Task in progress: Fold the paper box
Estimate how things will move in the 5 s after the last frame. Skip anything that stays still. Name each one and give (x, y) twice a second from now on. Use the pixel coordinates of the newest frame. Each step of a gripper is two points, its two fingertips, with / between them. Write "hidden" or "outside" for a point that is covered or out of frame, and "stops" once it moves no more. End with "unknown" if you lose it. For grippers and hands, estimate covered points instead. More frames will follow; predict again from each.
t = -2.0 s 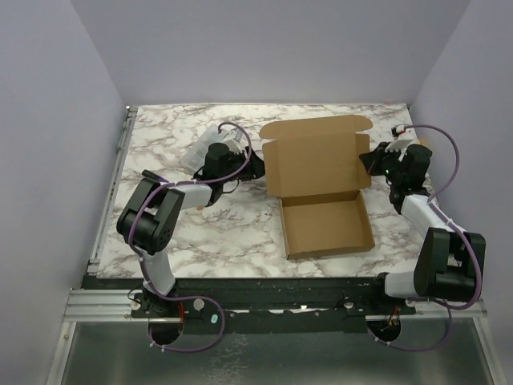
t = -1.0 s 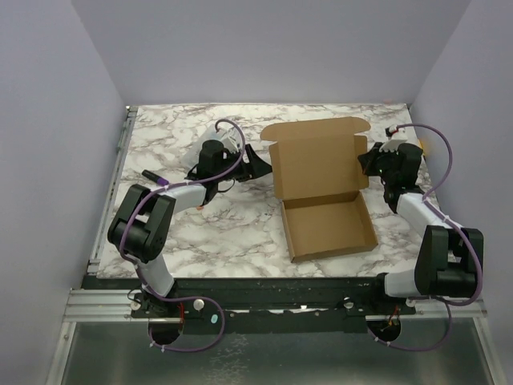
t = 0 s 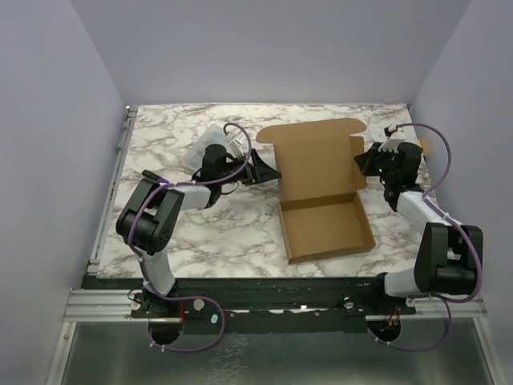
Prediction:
robot's left gripper: (271, 176)/(280, 174) (277, 170)/(283, 168) (279, 162)/(283, 161) (279, 166)/(282, 165) stops

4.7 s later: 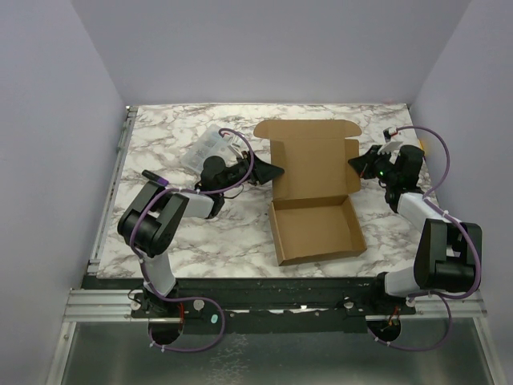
robot's right gripper: (349, 160)/(349, 160) (349, 160)/(349, 160) (348, 161)/(348, 161) (348, 161)/(349, 161) (348, 161)/(349, 161) (348, 161)/(348, 161) (347, 161)/(347, 161) (345, 161)/(346, 161) (342, 161)/(345, 161) (345, 171)/(350, 164) (370, 168)/(373, 159)

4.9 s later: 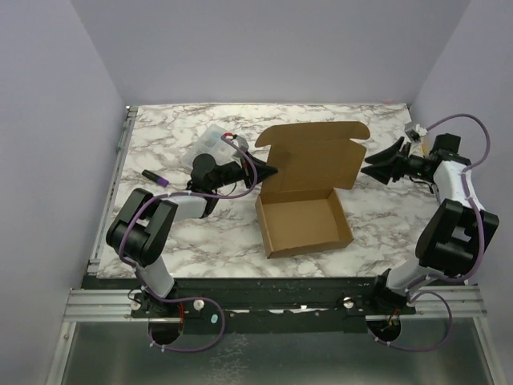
robot's right gripper: (362, 169)/(366, 159) (371, 175)/(376, 166) (370, 165)/(382, 157) (355, 153)/(362, 146) (341, 169)/(343, 158) (337, 169)/(339, 157) (338, 175)/(338, 159) (334, 179)/(334, 163) stops

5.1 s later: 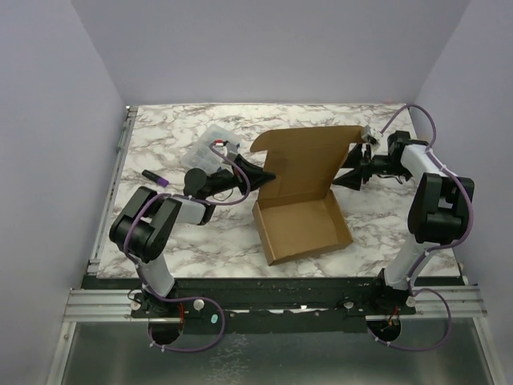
robot's right gripper: (332, 181)/(332, 166) (332, 180)/(332, 165) (331, 181)/(332, 166) (329, 183)/(329, 168) (329, 183)/(329, 169) (329, 183)/(329, 169) (329, 182)/(329, 168) (346, 179)/(348, 163) (367, 166)/(371, 156) (338, 172)/(341, 163) (338, 175)/(339, 160)

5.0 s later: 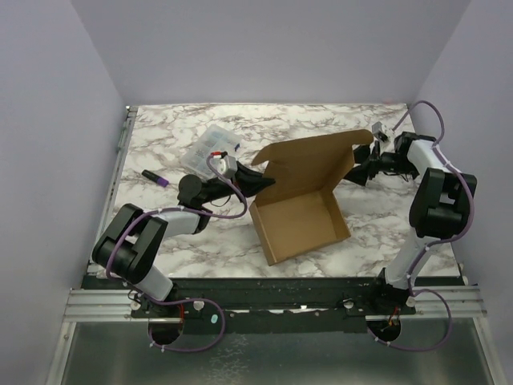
brown cardboard box: (304, 193) (305, 189) (307, 189) (309, 187) (310, 183) (311, 181) (297, 175) (296, 173) (297, 165) (297, 160) (297, 160)
robot's left gripper: (275, 178)/(275, 178) (277, 175)/(277, 176) (278, 175)/(278, 175) (280, 174)/(280, 175) (281, 169)/(281, 169) (279, 166)/(279, 166) (264, 159)/(264, 159) (262, 161)/(262, 161) (265, 152)/(265, 152) (266, 151)/(266, 151) (270, 151)/(270, 151)
robot's right gripper: (338, 175)/(339, 160) (333, 175)/(333, 160) (333, 175)/(333, 165) (334, 177)/(334, 162) (335, 176)/(335, 159) (339, 174)/(339, 151) (349, 175)/(355, 147) (368, 137)/(383, 120) (336, 152)/(338, 137) (334, 149)/(334, 142) (332, 151)/(332, 139)

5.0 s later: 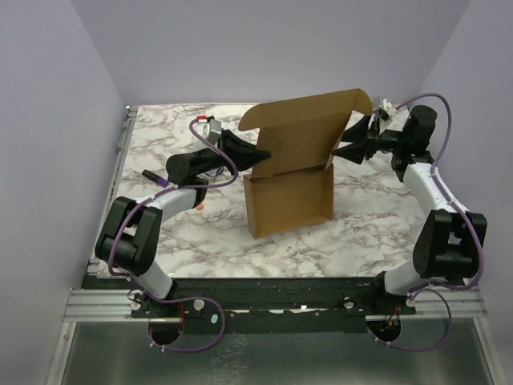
brown cardboard box: (297, 160) (299, 158) (299, 156) (302, 160) (309, 171) (310, 176) (310, 184) (310, 186) (311, 188) (311, 193) (310, 197)
robot's left gripper: (270, 151)/(270, 152) (271, 151)/(271, 152) (270, 148)/(270, 149) (268, 145)/(268, 146) (275, 159)/(276, 162) (276, 159)/(278, 166) (274, 156)/(276, 166) (275, 149)/(277, 159) (273, 143)/(276, 154) (262, 136)/(267, 151) (225, 149)/(241, 157)
robot's right gripper: (331, 152)/(332, 139) (328, 150)/(326, 139) (329, 142)/(329, 142) (329, 144)/(329, 144) (328, 156)/(327, 154) (334, 160)/(333, 156) (337, 165)/(335, 157) (342, 150)/(340, 142) (343, 144)/(341, 137) (344, 146)/(343, 140) (342, 157)/(341, 151)

